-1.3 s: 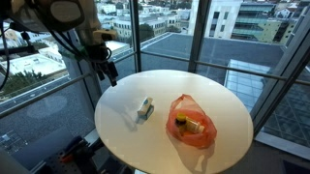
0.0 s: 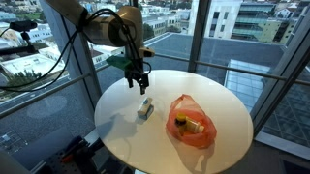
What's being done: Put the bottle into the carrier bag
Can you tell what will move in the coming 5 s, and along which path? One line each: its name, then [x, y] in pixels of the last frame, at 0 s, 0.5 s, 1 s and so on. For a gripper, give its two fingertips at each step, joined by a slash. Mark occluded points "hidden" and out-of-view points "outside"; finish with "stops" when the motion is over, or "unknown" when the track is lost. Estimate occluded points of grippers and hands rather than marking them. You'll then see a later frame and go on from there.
white bottle with blue label: [145, 106] [145, 106] [145, 106] [145, 106] [145, 106] [145, 107] [147, 101] [158, 91] [175, 87] [185, 91] [192, 101]
gripper: [142, 94]/[132, 88] [143, 95]/[132, 89] [145, 98]/[135, 92] [150, 103]/[139, 97] [152, 106]/[142, 100] [150, 109]/[143, 104] [153, 102]/[147, 98] [164, 93]/[158, 89] [180, 89]/[174, 85] [190, 94]/[185, 88] [195, 104]/[192, 98]

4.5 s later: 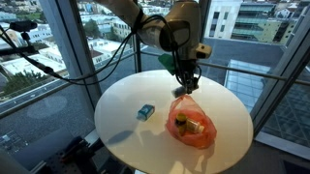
white bottle with blue label: [185, 90] [192, 100] [192, 108] [188, 115] [181, 117] stops
gripper: [189, 93]/[185, 88] [195, 104]/[191, 97] [194, 112]/[190, 105] [192, 116]/[187, 107] [188, 107]/[181, 96] [177, 99]/[170, 89] [171, 100]/[163, 91] [174, 103]/[166, 94] [176, 104]/[168, 96] [176, 106]/[170, 99] [174, 103]/[173, 102]

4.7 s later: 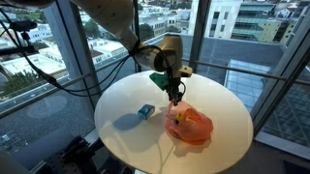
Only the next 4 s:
orange plastic carrier bag: [188, 124] [188, 123] [187, 122] [186, 119] [184, 116] stops
dark bottle with yellow cap: [181, 124] [180, 122] [179, 121] [178, 118] stops
yellowish bottle with white cap: [193, 127] [192, 126] [192, 126] [190, 124] [188, 122] stops
gripper: [176, 106]/[171, 101] [174, 101]/[174, 101] [176, 94]/[176, 93] [174, 88]/[174, 87] [171, 84]/[171, 83] [170, 88]/[165, 83] [166, 90]/[156, 81] [156, 85]/[145, 78] [138, 73]/[125, 69]

